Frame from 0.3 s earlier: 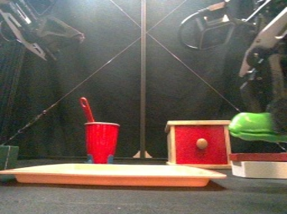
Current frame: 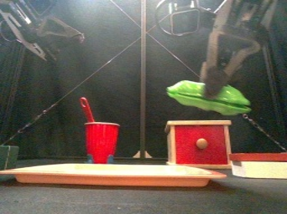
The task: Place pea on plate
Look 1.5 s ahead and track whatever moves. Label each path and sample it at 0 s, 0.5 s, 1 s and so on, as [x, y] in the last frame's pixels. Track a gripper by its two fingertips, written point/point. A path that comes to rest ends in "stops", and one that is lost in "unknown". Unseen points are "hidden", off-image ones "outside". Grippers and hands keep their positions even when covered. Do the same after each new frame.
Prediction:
green toy pea pod: [209, 98] [149, 117] [128, 141] [126, 163]
right gripper: [209, 98]/[217, 98] [149, 118]/[157, 117] [126, 145]/[135, 142] [125, 145]/[139, 150]

